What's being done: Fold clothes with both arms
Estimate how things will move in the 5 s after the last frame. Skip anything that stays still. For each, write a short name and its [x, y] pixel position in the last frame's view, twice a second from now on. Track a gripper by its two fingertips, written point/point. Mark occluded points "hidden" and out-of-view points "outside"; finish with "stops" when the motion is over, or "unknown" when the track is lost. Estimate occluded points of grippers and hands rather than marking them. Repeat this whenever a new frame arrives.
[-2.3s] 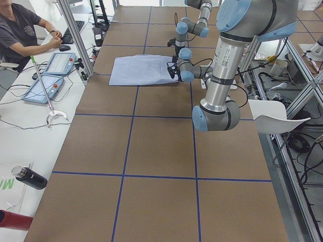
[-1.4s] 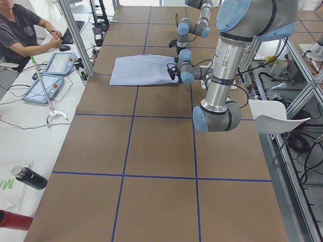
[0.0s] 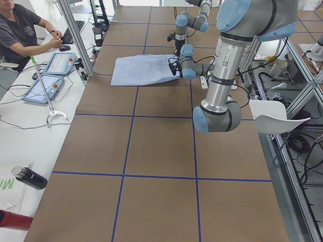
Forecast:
light blue shirt: [145, 70] [156, 72] [167, 73] [174, 74] [173, 74] [170, 76] [168, 79] [165, 80] [163, 82] stops
robot's left gripper: [181, 77]/[181, 77] [191, 70]/[191, 70] [205, 63]/[205, 62] [208, 59]/[208, 59] [193, 56]/[193, 56] [175, 63]/[175, 63] [170, 68]/[170, 68] [165, 75]/[165, 75] [162, 79]/[162, 79] [161, 81]/[161, 80] [160, 81]/[159, 80]
robot's right gripper: [179, 60]/[179, 60] [185, 55]/[186, 55] [197, 48]/[197, 47] [196, 44]/[196, 44] [185, 45]/[185, 45] [172, 49]/[172, 49] [162, 57]/[163, 57] [157, 60]/[157, 60] [154, 61]/[154, 61] [150, 64]/[150, 63] [146, 66]/[150, 63]

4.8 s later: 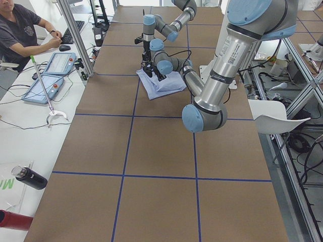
light blue shirt: [161, 82] [161, 82] [161, 82] [161, 82] [161, 82] [160, 81] [160, 80] [159, 79] [159, 78] stops
robot's left gripper: [160, 81]/[160, 81] [160, 83]/[155, 78] [158, 83]/[151, 75] [157, 83]/[150, 75] [157, 83]/[150, 75] [157, 82]/[150, 74] [157, 82]/[150, 74] [148, 83]/[141, 73] [128, 95]/[126, 84] [110, 122]/[114, 109] [101, 157]/[111, 142]
robot's right gripper: [148, 66]/[149, 64] [144, 65]/[150, 61] [145, 64]/[151, 60] [153, 60]/[158, 57] [163, 66]/[167, 61] [161, 67]/[165, 62] [156, 63]/[160, 58] [145, 50]/[149, 46] [139, 33]/[141, 28] [144, 18]/[143, 13] [151, 11]/[150, 7]

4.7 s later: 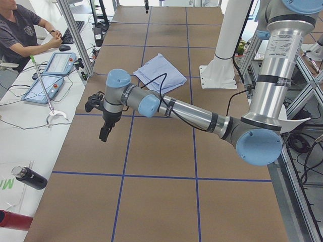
robot's left gripper: [105, 136]/[112, 123] [102, 160]/[113, 146] [114, 178]/[123, 161] [122, 180]/[129, 163] [133, 173]/[137, 155] [134, 175]/[138, 157] stops
robot's right gripper: [146, 15]/[146, 10] [152, 10]/[151, 6] [156, 8]/[156, 4] [157, 9]/[158, 4] [158, 9]/[158, 5] [159, 10]/[160, 6] [159, 9]/[161, 5] [161, 7]/[162, 3] stops

